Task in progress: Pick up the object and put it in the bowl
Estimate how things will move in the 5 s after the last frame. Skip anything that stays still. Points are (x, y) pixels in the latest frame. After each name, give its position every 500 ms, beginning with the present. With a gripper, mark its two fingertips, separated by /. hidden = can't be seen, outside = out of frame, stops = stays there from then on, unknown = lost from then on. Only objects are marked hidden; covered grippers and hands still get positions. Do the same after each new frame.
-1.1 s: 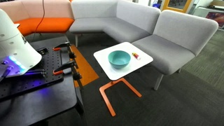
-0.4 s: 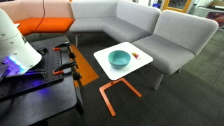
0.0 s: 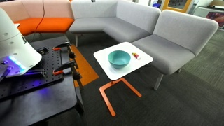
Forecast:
glue stick with white cap: (137, 56) (137, 56) (137, 56) (137, 56) (137, 56) (137, 56) (137, 56) (138, 55) (139, 53) (135, 49) (127, 52)
gripper: outside/(95, 2) (132, 18)/(117, 20) (137, 29)/(127, 31) (137, 29)/(127, 31) (133, 40)/(125, 44) (135, 44)/(128, 48) (137, 49)/(130, 52) (137, 53)/(133, 54) (139, 49)/(136, 50) (134, 46)/(131, 47) (127, 48)/(123, 49)

